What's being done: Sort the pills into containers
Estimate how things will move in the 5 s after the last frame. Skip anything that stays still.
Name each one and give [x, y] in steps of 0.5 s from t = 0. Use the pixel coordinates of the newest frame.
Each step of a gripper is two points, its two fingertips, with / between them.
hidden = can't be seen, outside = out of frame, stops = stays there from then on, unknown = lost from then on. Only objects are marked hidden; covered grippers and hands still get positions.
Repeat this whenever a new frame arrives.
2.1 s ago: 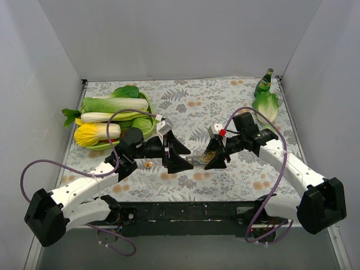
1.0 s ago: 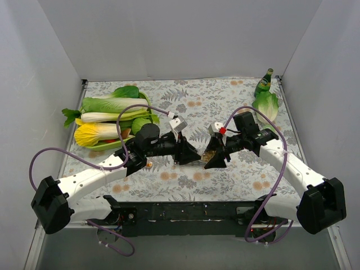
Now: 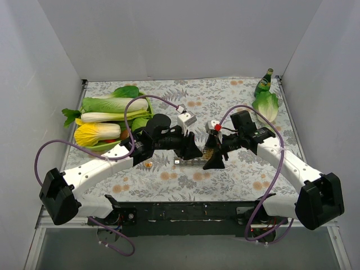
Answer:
clear jar of yellow pills: [207, 154] [207, 154] [206, 154] [209, 143] [219, 93] [241, 64] [223, 95] [205, 126] hidden hidden hidden
robot's left gripper: [198, 149]/[202, 153] [197, 151]/[201, 155] [197, 150]/[201, 154] [193, 143]/[203, 153] [159, 113]/[175, 123] [158, 124]/[176, 131] [156, 127]/[173, 135] [145, 129]/[164, 135] [130, 137]/[151, 139] [123, 139]/[145, 140] [128, 142]/[148, 140]
robot's right gripper: [202, 167]/[200, 153] [202, 165]/[199, 152] [202, 164]/[200, 152] [202, 163]/[200, 153] [223, 83]/[226, 75] [230, 72]/[231, 57] [219, 75]/[222, 63] [195, 132]/[196, 118] [194, 158]/[194, 147] [194, 163]/[194, 152] [193, 163]/[193, 153]

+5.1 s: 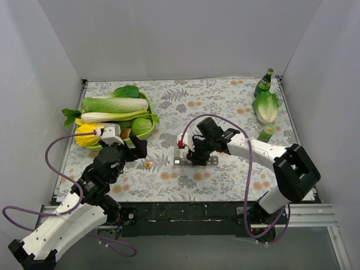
robot's left gripper: [126, 142]/[146, 140] [121, 143]/[142, 139] [118, 142]/[138, 138] stops

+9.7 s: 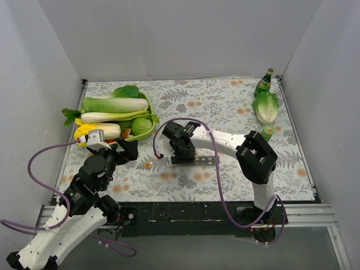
small gold jar lid: [148, 164] [148, 164] [148, 164] [148, 164] [148, 164] [148, 164] hidden hidden hidden [191, 151] [197, 155]
robot's left gripper: [117, 143]/[136, 139] [118, 143]/[137, 139] [120, 144]/[139, 139] [133, 147]/[151, 142] [145, 155]/[163, 150] [139, 166]/[158, 160] [140, 168]/[155, 164] [143, 164]/[152, 162] [157, 159]/[164, 158] [191, 149]/[195, 147] [199, 154]/[202, 152]
robot's right gripper: [190, 162]/[189, 152] [189, 161]/[188, 150] [187, 158]/[186, 147] [188, 144]/[189, 133] [204, 157]/[205, 142] [203, 162]/[205, 149] [204, 159]/[207, 147] [205, 160]/[208, 148] [206, 166]/[208, 153] [207, 168]/[209, 156] [206, 164]/[209, 152]

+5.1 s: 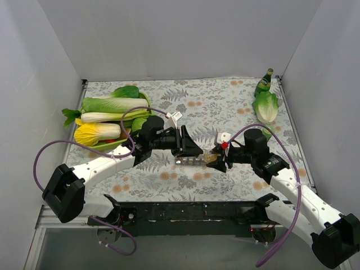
clear jar of yellow pills: [211, 157] [210, 156] [210, 157] [209, 158] [208, 160] [208, 163] [206, 164] [204, 157] [206, 153] [208, 153] [209, 155]
robot's left gripper: [199, 154]/[203, 152] [199, 152]/[203, 150] [199, 152]/[203, 149] [200, 153]/[206, 151] [201, 156]/[207, 154] [201, 156]/[206, 156] [197, 159]/[205, 161] [186, 148]/[195, 148] [188, 147]/[196, 141] [195, 152]/[204, 148] [199, 152]/[205, 150]
robot's right gripper: [206, 164]/[209, 152] [206, 163]/[208, 151] [205, 163]/[208, 152] [206, 164]/[208, 153] [206, 167]/[209, 156] [203, 170]/[206, 161] [200, 169]/[201, 161] [201, 166]/[202, 156] [203, 160]/[206, 147] stops

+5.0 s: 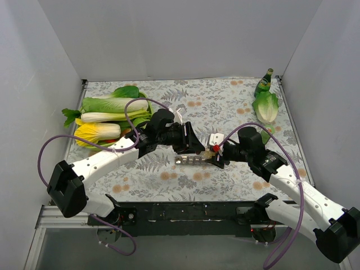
clear jar of yellow pills: [209, 154] [207, 162] [205, 168] [206, 165] [206, 157] [208, 150] [209, 150] [208, 156] [206, 165] [206, 161] [206, 155]
small gold jar lid: [200, 152] [200, 159] [200, 167] [199, 163] [199, 153] [200, 148] [200, 148] [200, 153] [199, 163] [199, 159] [199, 153]
robot's left gripper: [199, 152]/[205, 149] [199, 157]/[203, 158] [196, 165]/[203, 170] [193, 156]/[202, 163] [186, 145]/[196, 143] [194, 149]/[205, 143] [198, 147]/[205, 143] [199, 150]/[205, 149] [198, 156]/[202, 162] [187, 144]/[196, 152] [185, 157]/[195, 147]
robot's right gripper: [205, 160]/[207, 148] [201, 171]/[202, 160] [199, 175]/[198, 167] [201, 174]/[199, 165] [202, 166]/[202, 154] [205, 157]/[207, 145] [205, 157]/[207, 145] [203, 162]/[205, 151] [200, 173]/[200, 164] [200, 171]/[200, 161] [204, 161]/[205, 148]

